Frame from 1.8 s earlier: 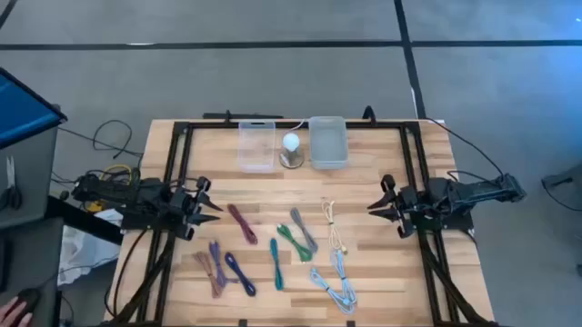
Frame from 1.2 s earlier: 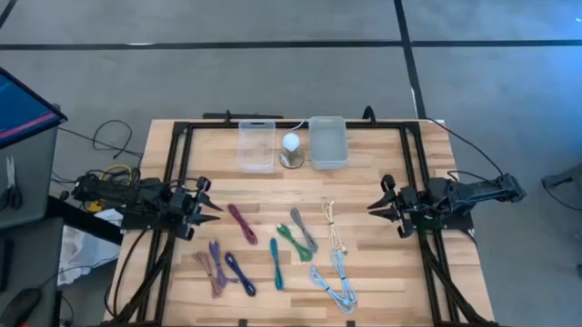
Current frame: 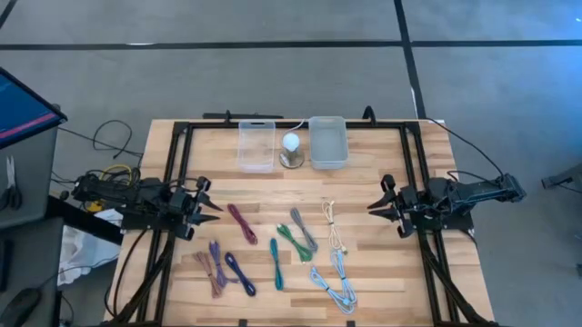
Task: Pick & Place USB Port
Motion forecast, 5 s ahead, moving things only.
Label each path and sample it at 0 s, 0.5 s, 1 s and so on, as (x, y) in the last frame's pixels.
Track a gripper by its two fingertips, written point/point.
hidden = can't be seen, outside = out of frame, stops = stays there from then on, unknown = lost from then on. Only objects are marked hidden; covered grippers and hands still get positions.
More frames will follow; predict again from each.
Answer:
robot's left gripper: (222, 211)/(220, 218) (222, 211)/(219, 217) (221, 210)/(218, 217) (224, 199)/(222, 205) (224, 198)/(222, 205) (224, 198)/(222, 205) (224, 198)/(222, 205) (224, 198)/(222, 205) (224, 198)/(223, 205) (227, 195)/(227, 201) (232, 198)/(232, 205)
robot's right gripper: (369, 212)/(368, 208) (369, 212)/(368, 208) (368, 209)/(367, 205) (366, 196)/(366, 192) (363, 182)/(363, 180) (352, 188)/(352, 187) (340, 182)/(341, 182) (335, 215)/(335, 214) (330, 219)/(333, 213) (323, 220)/(328, 214) (328, 217)/(334, 212)

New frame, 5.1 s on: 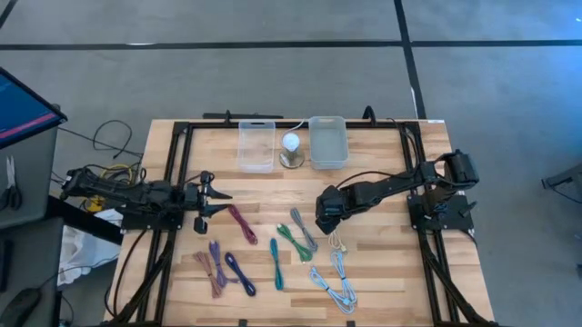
white coiled cable: (334, 227) (335, 225) (338, 217) (336, 200) (333, 166) (330, 143) (329, 137) (328, 142) (326, 142) stops
robot's right gripper: (330, 216)/(335, 211) (333, 215)/(336, 212) (333, 213)/(334, 213) (329, 196)/(329, 196) (331, 162)/(331, 162) (327, 140)/(327, 140) (323, 133)/(323, 133) (321, 138)/(321, 138) (320, 136)/(321, 136) (313, 132)/(316, 129) (326, 147)/(328, 144)

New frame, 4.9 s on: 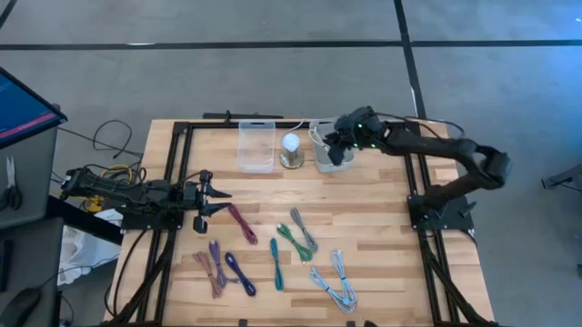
robot's right gripper: (322, 141)/(324, 138) (334, 162)/(335, 159) (330, 174)/(331, 170) (326, 193)/(327, 190) (320, 195)/(322, 191) (307, 203)/(309, 200) (306, 201)/(308, 197) (303, 208)/(305, 204) (304, 228)/(308, 221) (304, 226)/(310, 218) (301, 231)/(306, 224)

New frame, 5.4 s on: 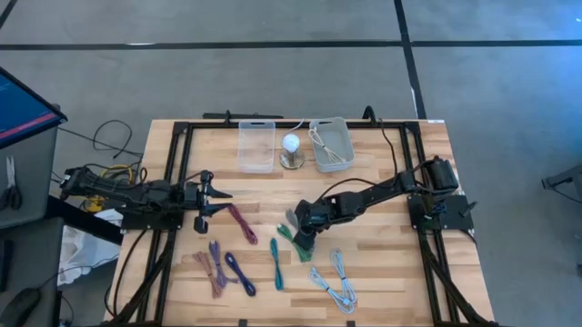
gray coiled cable: (300, 230) (296, 233) (295, 230) (294, 215) (294, 187) (302, 178) (307, 174) (300, 173) (294, 171) (288, 169) (289, 167)
robot's left gripper: (233, 197)/(232, 204) (233, 197)/(232, 204) (233, 198)/(232, 204) (233, 198)/(233, 204) (235, 189)/(236, 196) (242, 177)/(242, 183) (268, 160)/(269, 167) (278, 157)/(279, 169) (278, 157)/(279, 168) (278, 160)/(279, 162) (278, 157)/(278, 159)
robot's right gripper: (298, 233)/(302, 228) (296, 238)/(300, 232) (294, 233)/(294, 232) (297, 218)/(297, 218) (295, 188)/(295, 188) (304, 182)/(304, 182) (305, 175)/(305, 175) (298, 173)/(298, 173) (283, 174)/(283, 174) (284, 170)/(284, 170) (284, 168)/(285, 167)

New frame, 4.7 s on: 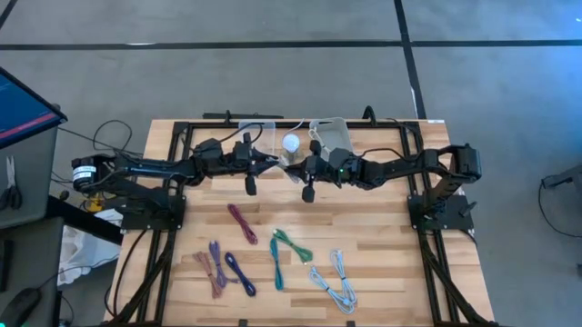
gray coiled cable: (288, 169) (289, 166) (271, 144) (253, 134) (250, 142) (252, 150) stops
robot's left gripper: (278, 159)/(278, 161) (277, 154)/(277, 156) (264, 131)/(264, 133) (246, 118)/(246, 119) (246, 132)/(246, 134) (248, 127)/(251, 131) (251, 121)/(256, 129) (251, 122)/(252, 130) (255, 139)/(255, 147) (256, 158)/(255, 165) (232, 177)/(231, 180)
robot's right gripper: (284, 170)/(284, 170) (287, 168)/(287, 164) (309, 169)/(310, 164) (328, 160)/(329, 155) (328, 159)/(330, 154) (328, 160)/(329, 155) (329, 158)/(330, 153) (330, 159)/(331, 154) (349, 191)/(350, 187) (346, 203)/(347, 198) (356, 196)/(358, 192)

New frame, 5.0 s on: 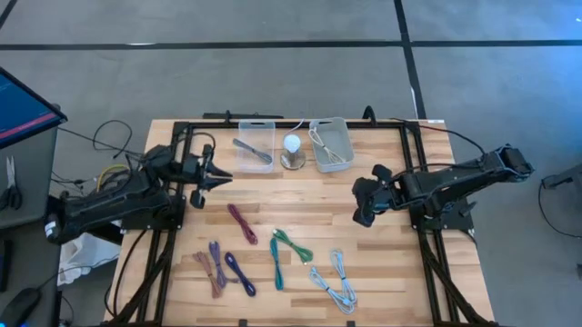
robot's right gripper: (356, 196)/(358, 192) (359, 210)/(361, 206) (359, 236)/(361, 232) (344, 260)/(347, 257) (344, 261)/(348, 258) (340, 267)/(344, 264) (337, 271)/(339, 268) (334, 267)/(339, 262) (333, 267)/(337, 263) (333, 266)/(338, 261) (334, 270)/(337, 268)

